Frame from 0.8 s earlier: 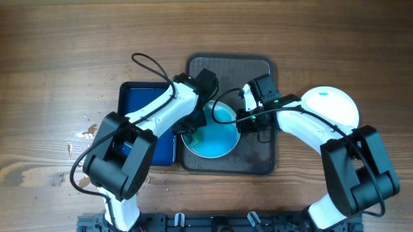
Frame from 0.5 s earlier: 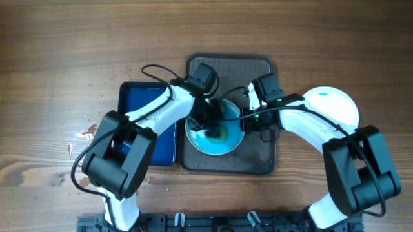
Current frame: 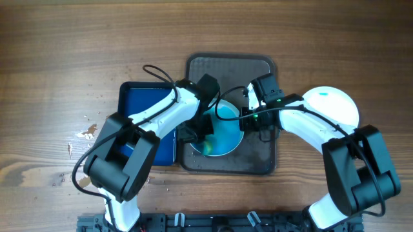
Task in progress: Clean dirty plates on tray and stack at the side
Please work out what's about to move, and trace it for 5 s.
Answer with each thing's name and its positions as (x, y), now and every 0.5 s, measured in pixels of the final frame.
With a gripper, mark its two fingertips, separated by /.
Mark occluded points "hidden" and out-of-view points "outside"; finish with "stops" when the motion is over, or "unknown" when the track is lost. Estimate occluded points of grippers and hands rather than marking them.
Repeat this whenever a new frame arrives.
light blue plate: (215, 128) (212, 129) (195, 98) (162, 87) (149, 89) (159, 87) (199, 90) (330, 115) stops
green sponge: (205, 144) (150, 125) (143, 136) (141, 139) stops
robot's left gripper: (197, 143)/(197, 143) (144, 118)/(144, 118) (112, 138)/(139, 119) (79, 124)/(109, 98) stops
robot's right gripper: (241, 124)/(241, 124) (240, 125)/(240, 126) (242, 94)/(242, 94) (176, 76)/(177, 76) (169, 83)/(170, 83) (170, 82)/(170, 82) (219, 59)/(219, 59) (358, 131)/(361, 135) (283, 104)/(309, 103) (291, 116)/(319, 114) (293, 120)/(324, 117)

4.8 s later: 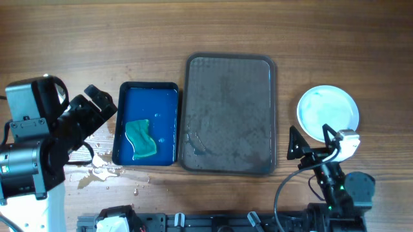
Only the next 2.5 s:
robot's left gripper: (79, 124)/(109, 98) (79, 124)/(109, 98) (71, 114)/(106, 99) (125, 123)/(154, 126) (130, 123)/(158, 127) (130, 123)/(158, 127)
robot's right gripper: (293, 127)/(323, 126) (293, 120)/(323, 118) stops

